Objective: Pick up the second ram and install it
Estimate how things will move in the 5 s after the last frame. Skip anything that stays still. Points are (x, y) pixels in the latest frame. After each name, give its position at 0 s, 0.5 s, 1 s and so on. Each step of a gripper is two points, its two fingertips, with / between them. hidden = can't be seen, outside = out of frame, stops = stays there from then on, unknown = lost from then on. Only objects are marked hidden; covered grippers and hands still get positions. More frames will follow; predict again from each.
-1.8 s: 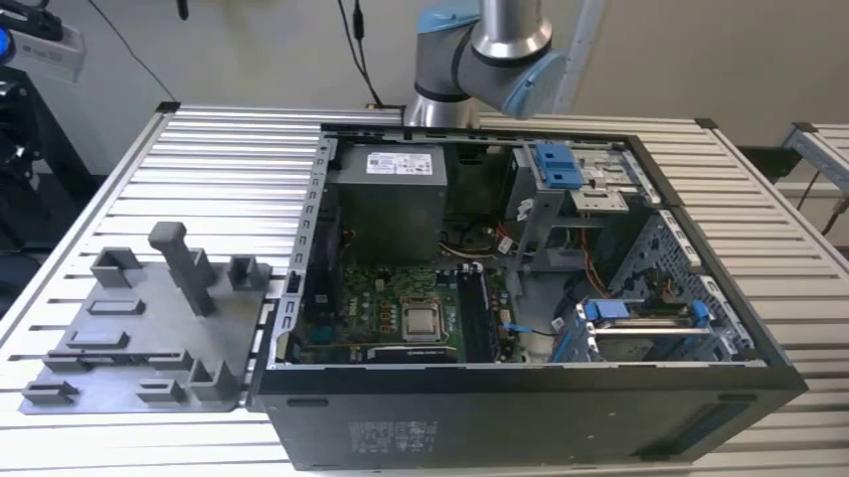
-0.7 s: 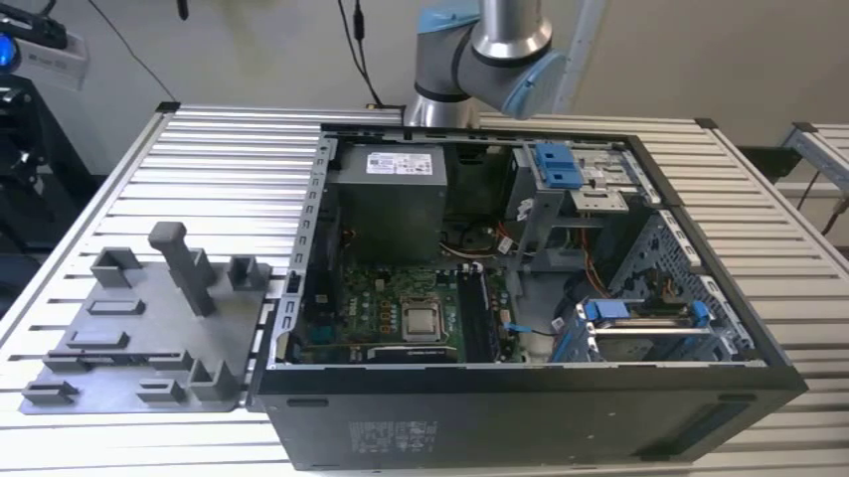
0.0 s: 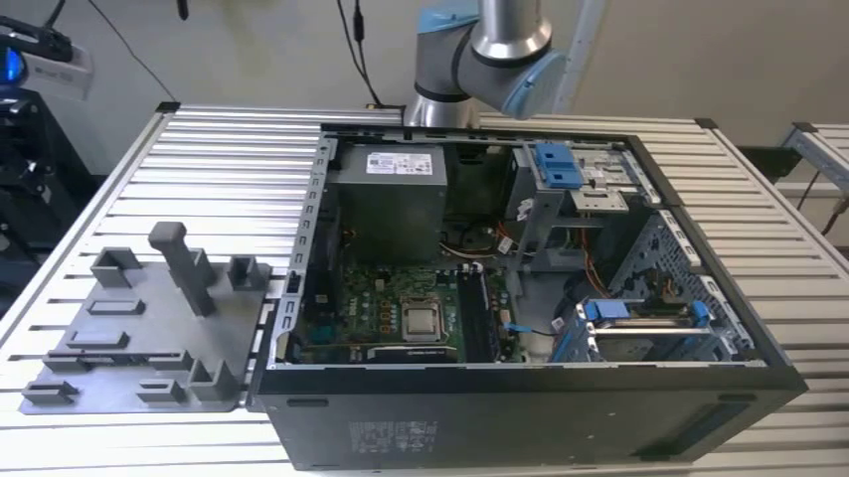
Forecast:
gripper: (51, 234)/(29, 263) (54, 237)/(32, 266) (56, 241)/(35, 269) (58, 243)/(38, 272) (61, 246)/(40, 275) (63, 249)/(43, 278) (66, 253)/(47, 281) (70, 256)/(51, 285) (73, 260)/(54, 289) (76, 264)/(58, 292) (79, 267)/(61, 296)

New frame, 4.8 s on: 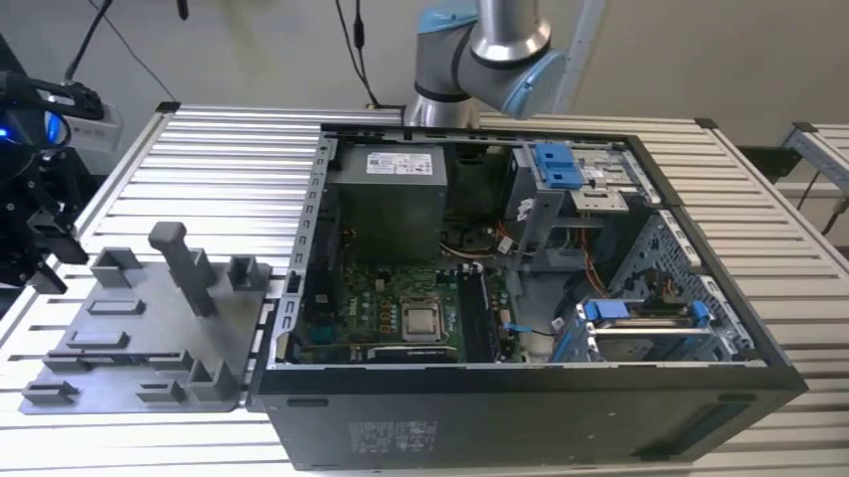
gripper: (78, 266)/(60, 294) (81, 269)/(64, 298) (84, 273)/(67, 301) (86, 276)/(70, 304) (89, 282)/(73, 310) (89, 291)/(74, 319) (89, 303)/(74, 332) (92, 310)/(77, 339) (97, 315)/(83, 344) (103, 319)/(89, 348) (108, 324)/(95, 353)

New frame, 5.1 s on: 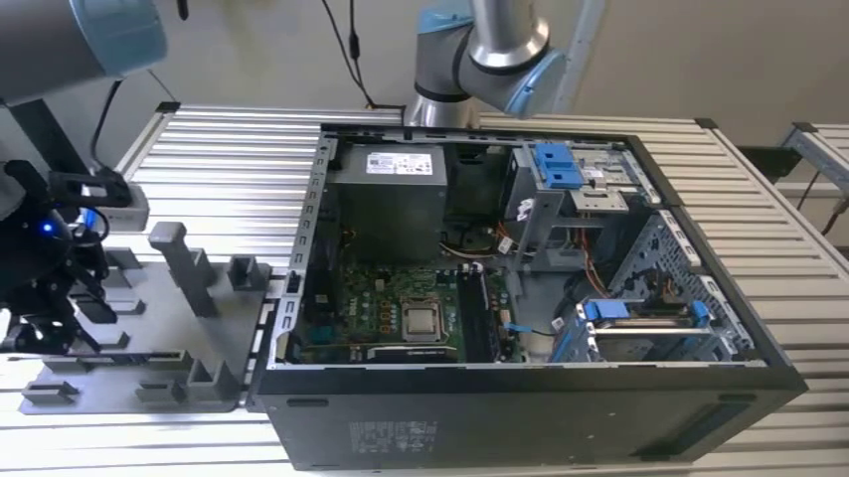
gripper: (109, 325)/(96, 354) (113, 329)/(101, 358) (114, 333)/(103, 361) (116, 337)/(106, 365) (119, 341)/(109, 369) (122, 344)/(112, 372) (125, 346)/(116, 374) (126, 346)/(117, 373) (126, 346)/(117, 373) (125, 348)/(117, 371) (123, 355)/(119, 364)

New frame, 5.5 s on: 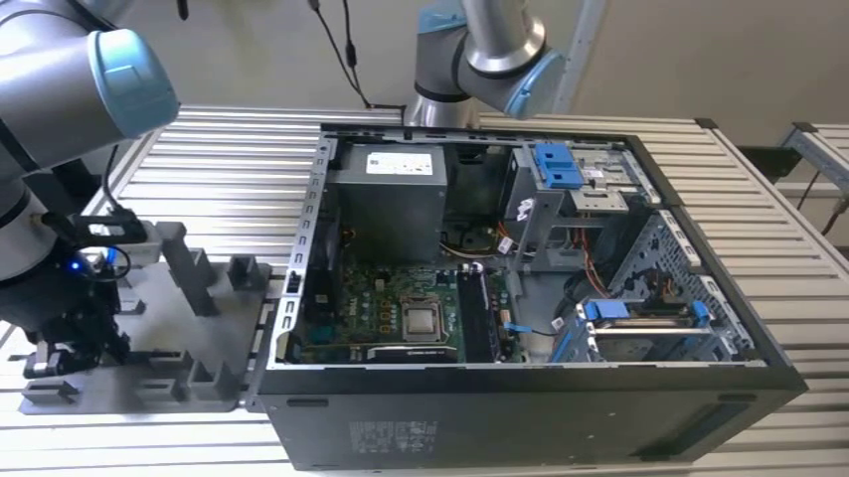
RAM stick: (117, 358) (116, 355) (115, 354) (115, 354) (114, 353) (112, 351) (110, 350) (109, 348) stops
gripper: (122, 355)/(119, 364) (121, 358)/(120, 361) (121, 358)/(120, 361) (121, 358)/(119, 361) (120, 357)/(119, 361) (117, 354)/(116, 357) (115, 351)/(113, 355) (113, 350)/(112, 353) stops

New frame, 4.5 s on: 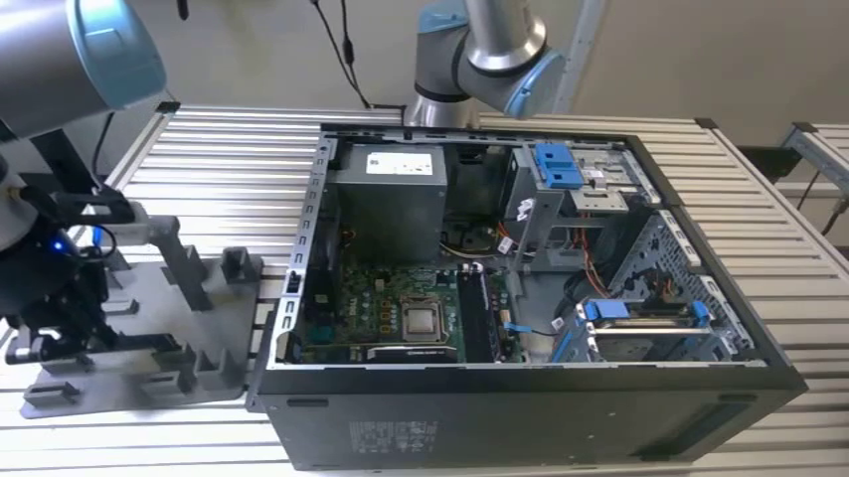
RAM stick: (106, 344) (105, 343) (103, 342) (102, 340) (99, 335) (96, 330) (94, 326) (92, 323) (90, 320) (87, 316) (84, 313)
gripper: (110, 346)/(109, 350) (109, 345)/(108, 348) (108, 343)/(107, 347) (107, 341)/(106, 344) (103, 336)/(102, 339) (100, 331)/(98, 335) (98, 328)/(96, 332) (95, 325)/(94, 329) (92, 322)/(91, 325) (89, 318)/(87, 322) (86, 315)/(85, 319)

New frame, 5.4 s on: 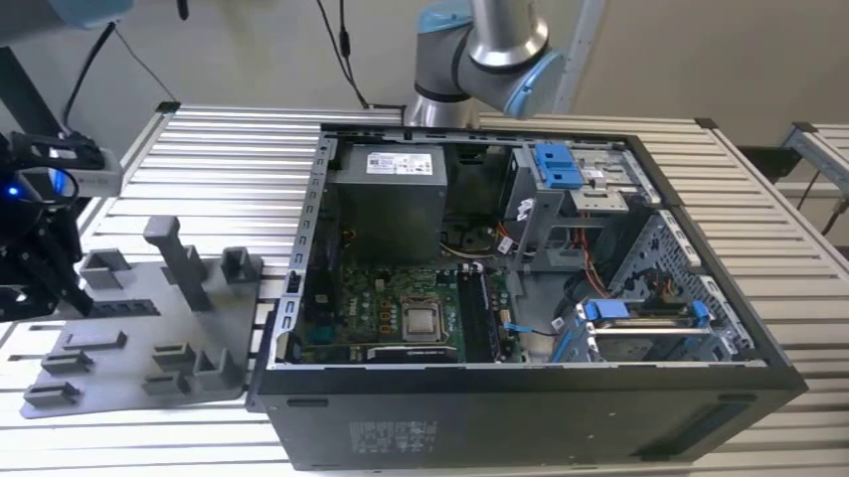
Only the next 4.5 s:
RAM stick: (82, 310) (79, 306) (74, 300) (70, 295) (67, 289) (63, 282) (58, 276) (53, 270) (47, 263) (42, 260)
gripper: (84, 312)/(82, 316) (80, 308)/(78, 312) (75, 303)/(73, 307) (70, 298)/(68, 301) (65, 292)/(63, 296) (60, 286)/(58, 290) (54, 279)/(52, 283) (47, 272)/(45, 276) (42, 266)/(40, 270) (36, 259)/(33, 263)

